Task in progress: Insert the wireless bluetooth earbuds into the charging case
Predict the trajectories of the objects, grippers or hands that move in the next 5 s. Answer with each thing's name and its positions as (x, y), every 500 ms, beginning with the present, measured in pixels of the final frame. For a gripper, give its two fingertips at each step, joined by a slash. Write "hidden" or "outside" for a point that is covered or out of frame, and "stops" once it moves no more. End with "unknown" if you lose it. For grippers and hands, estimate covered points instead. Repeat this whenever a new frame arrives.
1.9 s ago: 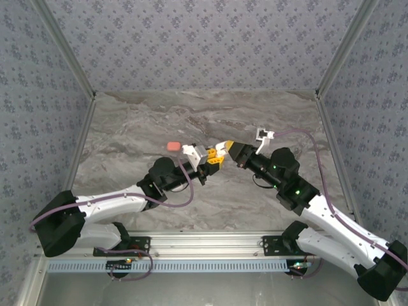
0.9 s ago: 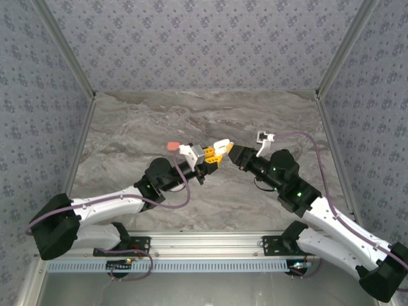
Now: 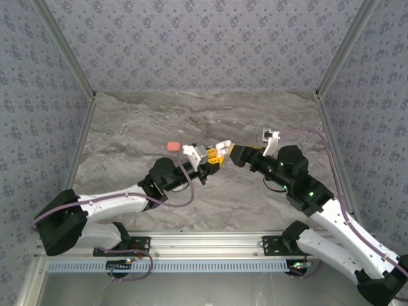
white charging case: (224, 149) (224, 149) (224, 148) (225, 148) (225, 147) (225, 147) (225, 147) (226, 147) (226, 148) (220, 146) (193, 140)
white earbud: (222, 152) (222, 152) (222, 152) hidden hidden hidden hidden hidden hidden hidden (192, 144)
robot's left gripper: (221, 153)/(223, 156) (221, 154)/(224, 157) (221, 154)/(224, 157) (221, 153)/(223, 156) (222, 152)/(224, 155) (222, 152)/(224, 155) (222, 153)/(224, 156) (222, 153)/(225, 156) (223, 153)/(225, 156) (222, 152)/(224, 155) (186, 145)/(189, 147)
robot's right gripper: (231, 147)/(244, 148) (222, 149)/(237, 149) (221, 148)/(236, 146) (221, 150)/(235, 148) (220, 151)/(235, 149) (219, 152)/(234, 149) (219, 152)/(234, 149) (219, 153)/(235, 149) (217, 154)/(232, 150) (223, 154)/(239, 149) (227, 166)/(246, 163)

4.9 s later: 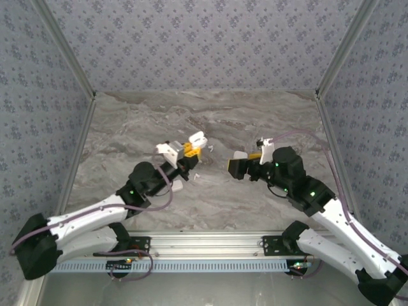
white charging case: (198, 140) (172, 142) (175, 145) (177, 147) (177, 148) (177, 148) (178, 148) (184, 150) (203, 154) (213, 157) (218, 158)
white earbud: (197, 144) (171, 145) (174, 149) (176, 151) (176, 152) (176, 152) (177, 152) (183, 153) (201, 156) (211, 158) (215, 160)
white earbud: (196, 177) (196, 177) (196, 177) (196, 177) hidden hidden hidden hidden (226, 153) (220, 155) (215, 157)
robot's left gripper: (196, 146)/(199, 148) (172, 147)/(175, 149) (175, 152)/(177, 154) (176, 153)/(178, 155) (176, 153)/(179, 155) (176, 153)/(179, 155) (176, 153)/(179, 155) (181, 154)/(183, 156) (203, 159)/(206, 162) (214, 163)/(216, 166) (215, 162)/(217, 165)
robot's right gripper: (229, 161)/(248, 157) (213, 174)/(228, 172) (198, 168)/(209, 166) (191, 171)/(200, 169) (191, 176)/(197, 174) (192, 177)/(198, 175) (195, 178)/(198, 177) (208, 165)/(211, 164) (228, 150)/(231, 148) (219, 156)/(222, 153) (215, 156)/(218, 153)

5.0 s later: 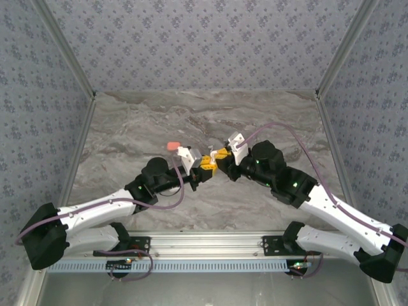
white charging case: (218, 158) (218, 158) (219, 158) (220, 159) (221, 161) (230, 155) (237, 161) (237, 167) (237, 168) (237, 168) hidden
robot's left gripper: (215, 162)/(217, 165) (215, 162)/(217, 165) (217, 162)/(218, 165) (217, 163)/(219, 166) (218, 162)/(219, 165) (226, 155)/(228, 158) (236, 159)/(238, 160) (235, 168)/(238, 168) (227, 168)/(234, 168) (195, 151)/(207, 151) (142, 159)/(159, 151)
robot's right gripper: (215, 156)/(218, 153) (212, 160)/(221, 150) (221, 154)/(235, 144) (216, 158)/(224, 149) (221, 163)/(228, 154) (242, 161)/(258, 154) (258, 165)/(280, 161) (260, 167)/(283, 164) (258, 169)/(281, 166) (236, 179)/(254, 169) (209, 190)/(215, 167)

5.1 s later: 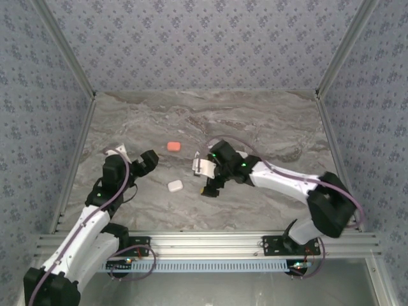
white charging case: (175, 186) (175, 186) (175, 186) (172, 183) (167, 181) (166, 180) (166, 180) hidden hidden hidden (198, 176)
robot's left gripper: (138, 162)/(154, 153) (131, 168)/(147, 157) (131, 172)/(146, 161) (131, 172)/(146, 161) (130, 172)/(146, 161) (129, 172)/(145, 161) (129, 174)/(145, 163) (129, 174)/(145, 163) (128, 174)/(144, 163) (129, 174)/(145, 163) (159, 165)/(167, 162)
robot's right gripper: (202, 189)/(206, 166) (182, 190)/(180, 171) (180, 192)/(178, 176) (180, 184)/(181, 165) (175, 175)/(178, 158) (171, 172)/(179, 157) (162, 180)/(177, 167) (162, 185)/(178, 172) (165, 184)/(175, 175) (176, 185)/(182, 179) (204, 181)/(209, 172)

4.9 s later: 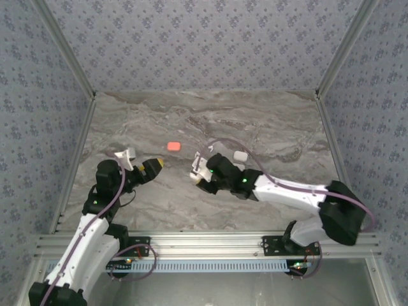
white charging case: (196, 177) (205, 173) (205, 171) (206, 170) (208, 168) (210, 170) (209, 170) (208, 167) (205, 167) (197, 168) (191, 168)
robot's left gripper: (152, 167)/(162, 161) (184, 172)/(190, 173) (205, 173)/(210, 176) (209, 173)/(212, 174) (208, 170)/(210, 171) (210, 172)/(211, 176) (209, 170)/(210, 174) (208, 169)/(210, 173) (204, 169)/(206, 173) (193, 170)/(196, 174) (191, 171)/(193, 175)
robot's right gripper: (199, 181)/(204, 172) (209, 179)/(214, 168) (210, 178)/(214, 168) (210, 178)/(215, 167) (214, 181)/(227, 158) (219, 171)/(231, 152) (215, 170)/(226, 153) (214, 161)/(226, 146) (225, 151)/(239, 138) (219, 141)/(230, 140) (208, 141)/(217, 140)

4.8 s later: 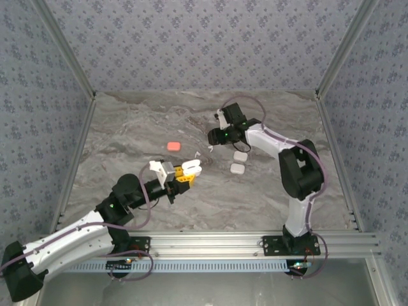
white charging case: (192, 168) (191, 168) (189, 168) (189, 168) (189, 168) (191, 168) (205, 170) (211, 170) (213, 171) (213, 173) (206, 169)
white earbud: (211, 149) (211, 149) (211, 149) hidden hidden hidden (229, 152) (223, 163) (221, 168) (219, 171) (210, 169)
robot's left gripper: (192, 171)/(194, 175) (190, 171)/(192, 175) (190, 171)/(192, 175) (189, 170)/(191, 174) (189, 171)/(191, 174) (191, 171)/(194, 175) (204, 173)/(206, 177) (212, 172)/(213, 176) stops
robot's right gripper: (211, 139)/(221, 138) (207, 145)/(214, 144) (207, 145)/(213, 144) (208, 147)/(213, 146) (209, 148)/(213, 147) (215, 146)/(218, 145) (231, 146)/(234, 144) (223, 164)/(225, 161) (220, 166)/(222, 162) (219, 171)/(221, 167) (219, 171)/(227, 157)

